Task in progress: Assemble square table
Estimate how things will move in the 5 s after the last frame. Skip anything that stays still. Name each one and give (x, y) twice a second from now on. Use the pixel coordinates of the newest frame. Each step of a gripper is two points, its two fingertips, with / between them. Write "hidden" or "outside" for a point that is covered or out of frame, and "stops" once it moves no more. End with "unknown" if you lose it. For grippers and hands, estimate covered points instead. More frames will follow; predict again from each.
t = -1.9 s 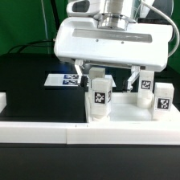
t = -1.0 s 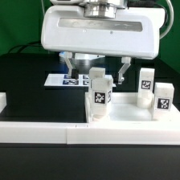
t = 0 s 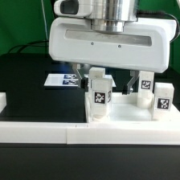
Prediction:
gripper: (87, 88)/(122, 93) (96, 89)/(111, 92) (96, 89)/(108, 93) (96, 89)/(96, 94) (104, 86)/(115, 95) (102, 87)/(128, 93) (85, 88)/(119, 91) (76, 88)/(113, 89) (77, 89)/(113, 91) (104, 98)/(139, 101) (101, 95)/(136, 97)

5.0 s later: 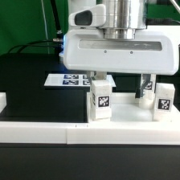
gripper: (101, 95)/(136, 97) (90, 94)/(126, 97) (88, 95)/(123, 98) (93, 95)/(114, 98) (95, 95)/(111, 99) (104, 95)/(104, 101) (104, 94)/(109, 101) (97, 94)/(118, 100) (84, 96)/(119, 99) (84, 97)/(119, 97) (90, 97)/(109, 97)

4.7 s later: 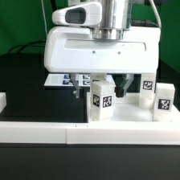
white table leg with tags: (103, 102) (102, 102) (101, 102) (101, 102) (102, 102) (103, 102) (103, 102) (102, 102) (100, 102) (96, 101) (98, 102)
white square tabletop: (130, 110) (130, 110) (130, 110) (130, 110) (130, 110) (130, 110) (130, 110) (130, 110) (129, 110) (127, 108) (128, 109)
gripper: (83, 97)/(117, 96) (92, 96)/(108, 97) (94, 97)/(109, 100) (98, 97)/(105, 100) (97, 95)/(108, 102) (88, 94)/(117, 101) (83, 96)/(119, 97) (89, 96)/(112, 97) (93, 96)/(108, 98) (86, 97)/(97, 100) (96, 96)/(102, 99)

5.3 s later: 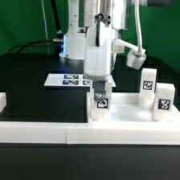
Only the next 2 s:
gripper: (101, 96)/(101, 99) (104, 96)/(97, 99) (101, 94)/(102, 99) (95, 94)/(109, 100) (95, 94)/(109, 100)

